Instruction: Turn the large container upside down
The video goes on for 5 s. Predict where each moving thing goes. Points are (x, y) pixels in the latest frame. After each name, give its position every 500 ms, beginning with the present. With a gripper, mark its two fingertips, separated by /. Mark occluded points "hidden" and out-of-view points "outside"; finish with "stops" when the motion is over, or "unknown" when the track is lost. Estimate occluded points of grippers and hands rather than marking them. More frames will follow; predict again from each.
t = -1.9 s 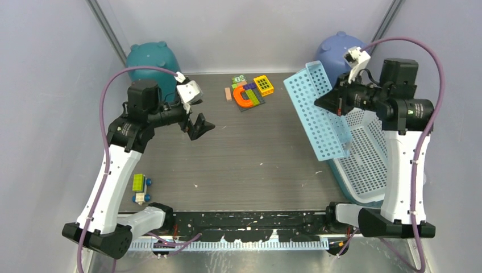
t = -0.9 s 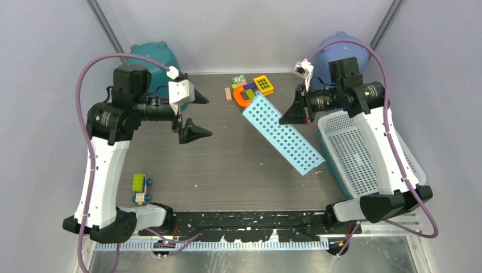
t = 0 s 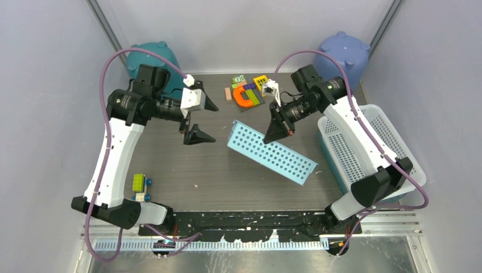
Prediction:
robot's left gripper: (219, 111)/(216, 140) (229, 128)/(224, 150) (230, 135)/(227, 150) (230, 136)/(227, 149) (222, 126)/(220, 146) (221, 124)/(218, 144) (227, 130)/(224, 146) (227, 133)/(224, 145) (229, 133)/(228, 141) (227, 139)/(227, 144) (226, 146)/(227, 149)
robot's right gripper: (264, 141)/(264, 141) (263, 148)/(263, 147) (262, 150)/(262, 149) (262, 150)/(262, 150) (262, 150)/(261, 150) (261, 151)/(261, 151) (261, 151)/(261, 151) (262, 152)/(261, 151) (261, 151)/(261, 151) (261, 147)/(260, 146) (262, 147)/(262, 138)

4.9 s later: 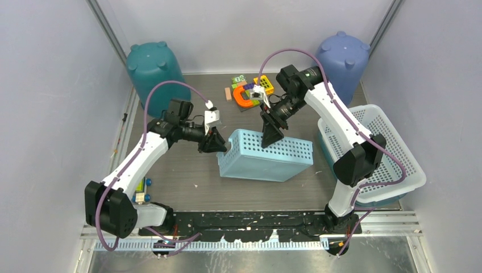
light blue perforated basket: (264, 155) (263, 153) (260, 148) (259, 144) (258, 142) (253, 141) (246, 138) (241, 136) stops
robot's left gripper: (226, 145)/(227, 149) (222, 147)/(223, 150) (220, 146)/(221, 148) (220, 143)/(221, 144) (220, 143)/(222, 144) (216, 148)/(218, 149) (211, 147)/(212, 148) (207, 149)/(208, 149) (204, 149)/(206, 148) (204, 147)/(204, 147) (201, 142)/(202, 142)
robot's right gripper: (262, 147)/(262, 139) (260, 143)/(265, 129) (259, 129)/(269, 113) (263, 135)/(273, 119) (266, 131)/(277, 113) (267, 135)/(279, 118) (268, 135)/(281, 118) (275, 113)/(291, 107) (264, 125)/(276, 124) (260, 130)/(269, 130) (259, 133)/(268, 132)

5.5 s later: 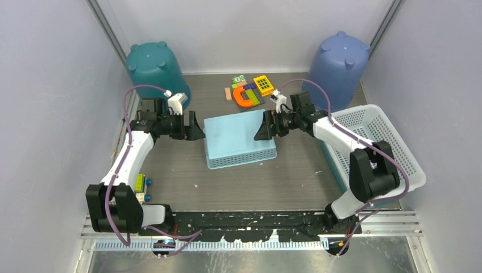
light blue perforated basket: (240, 139) (240, 139) (212, 141) (208, 141) (208, 141) (206, 141) (205, 140) (197, 140) (186, 141) (176, 140) (170, 139)
robot's left gripper: (189, 134)/(204, 135) (177, 130)/(196, 137) (175, 133)/(193, 143) (204, 127)/(219, 143) (225, 130)/(240, 146) (225, 129)/(241, 143) (224, 130)/(240, 144) (212, 130)/(228, 140) (200, 132)/(217, 140) (192, 131)/(208, 140) (184, 130)/(201, 139)
robot's right gripper: (256, 138)/(267, 135) (262, 137)/(276, 134) (232, 145)/(243, 141) (278, 110)/(293, 107) (292, 114)/(309, 110) (291, 115)/(307, 111) stops

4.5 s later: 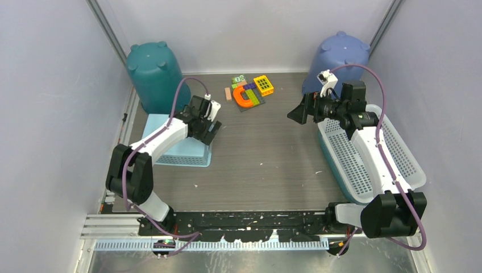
light blue perforated basket: (175, 140) (169, 139) (164, 138) (161, 137) stops
robot's left gripper: (191, 131)/(208, 140) (184, 130)/(200, 139) (179, 129)/(195, 138) (176, 128)/(193, 136) (174, 127)/(191, 134) (172, 124)/(192, 133) (171, 108)/(192, 117) (183, 125)/(201, 139) (187, 131)/(204, 146) stops
robot's right gripper: (289, 115)/(304, 111) (288, 115)/(303, 111) (288, 115)/(303, 111) (288, 116)/(303, 112) (288, 116)/(303, 112) (288, 116)/(303, 112) (305, 115)/(326, 108) (321, 147)/(343, 138) (328, 161)/(340, 156) (332, 160)/(336, 158) (338, 155)/(342, 154)

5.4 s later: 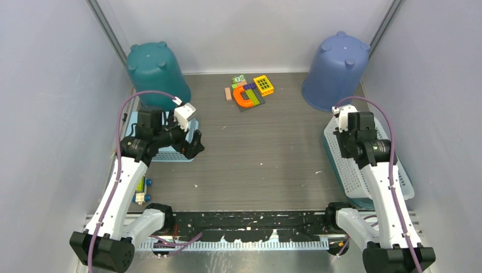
large white perforated basket: (368, 156) (371, 146) (361, 132) (337, 120) (304, 118) (277, 124) (264, 134) (262, 143) (264, 149) stops
robot's right gripper: (346, 149)/(349, 148) (354, 140)/(358, 140) (347, 125)/(351, 124) (333, 115)/(337, 114) (303, 109)/(306, 108) (277, 117)/(279, 116) (267, 120)/(267, 120) (263, 123)/(264, 124) (268, 126)/(269, 127) (271, 128)/(272, 129) (273, 129)/(273, 129)

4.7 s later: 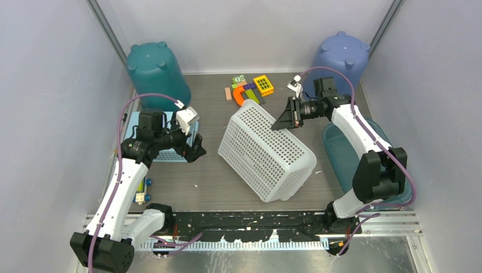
robot's left gripper: (191, 135)/(206, 151) (193, 136)/(207, 152) (195, 137)/(208, 154) (195, 137)/(208, 154) (195, 137)/(208, 154) (195, 137)/(208, 155) (195, 137)/(208, 155) (195, 138)/(208, 155) (197, 140)/(210, 155) (200, 122)/(217, 134) (210, 128)/(223, 138)
robot's right gripper: (272, 129)/(273, 129) (273, 129)/(274, 129) (273, 129)/(274, 129) (275, 132)/(275, 132) (278, 130)/(278, 130) (283, 125)/(283, 125) (286, 124)/(287, 124) stops

